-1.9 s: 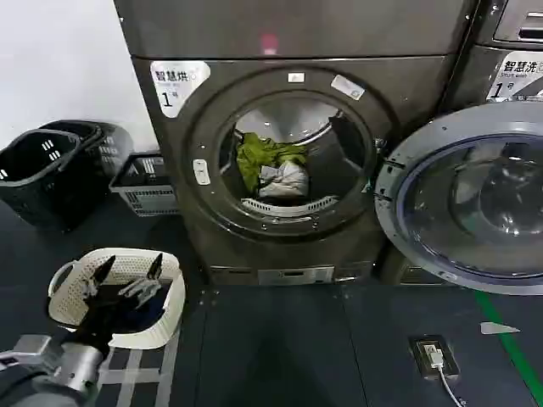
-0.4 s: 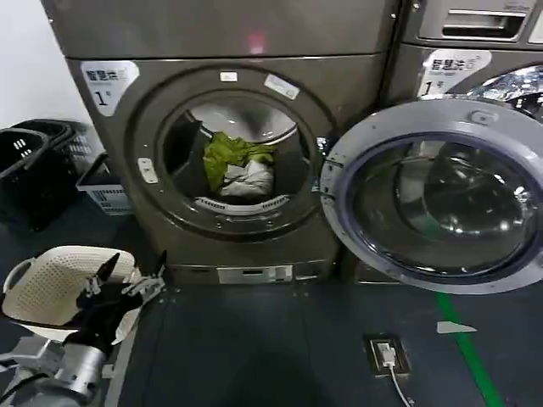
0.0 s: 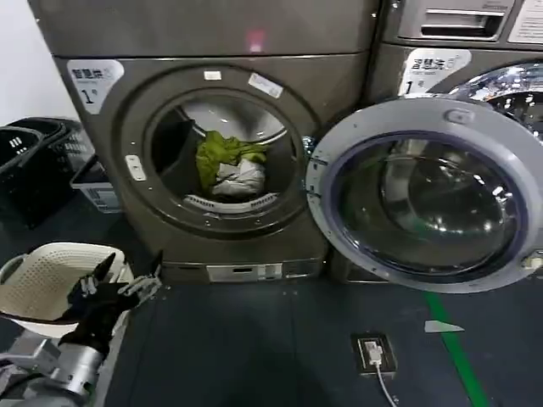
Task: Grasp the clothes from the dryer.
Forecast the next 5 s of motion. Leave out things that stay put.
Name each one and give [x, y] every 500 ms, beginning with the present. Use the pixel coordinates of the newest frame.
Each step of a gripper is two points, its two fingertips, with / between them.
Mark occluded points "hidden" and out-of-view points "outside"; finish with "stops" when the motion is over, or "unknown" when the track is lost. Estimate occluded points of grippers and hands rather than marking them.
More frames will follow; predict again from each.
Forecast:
light grey garment: [240, 179] [233, 179] [229, 186] [229, 192] [227, 200] [225, 209] [223, 217] [220, 227] [218, 237] [216, 244] [216, 245]
robot's left gripper: [134, 258]/[169, 257] [138, 255]/[173, 254] [143, 253]/[177, 253] [145, 253]/[179, 254] [147, 254]/[180, 254] [147, 254]/[181, 255] [148, 254]/[182, 255] [148, 254]/[181, 255] [149, 253]/[183, 254] [162, 233]/[193, 235] [179, 198]/[206, 199]

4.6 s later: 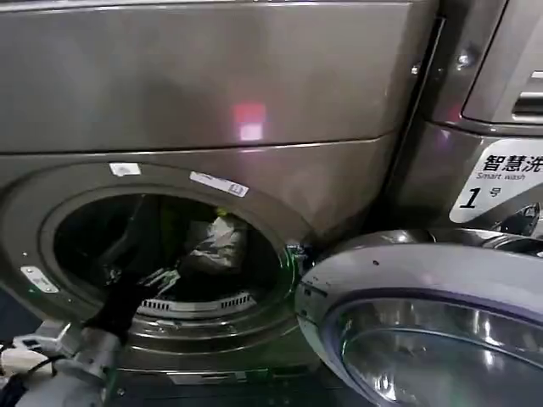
light grey garment: [216, 245] [216, 245] [216, 245] [216, 245] [216, 245] [216, 245] [216, 245] [217, 245] [219, 242] [230, 233] [228, 223]
robot's left gripper: [165, 225]/[195, 226] [182, 191]/[209, 192] [203, 168]/[227, 168] [220, 157]/[242, 159] [241, 176]/[258, 189] [241, 199]/[247, 220] [238, 215]/[237, 237] [240, 232]/[240, 232] [245, 220]/[245, 220] [267, 196]/[267, 196] [252, 163]/[252, 163]

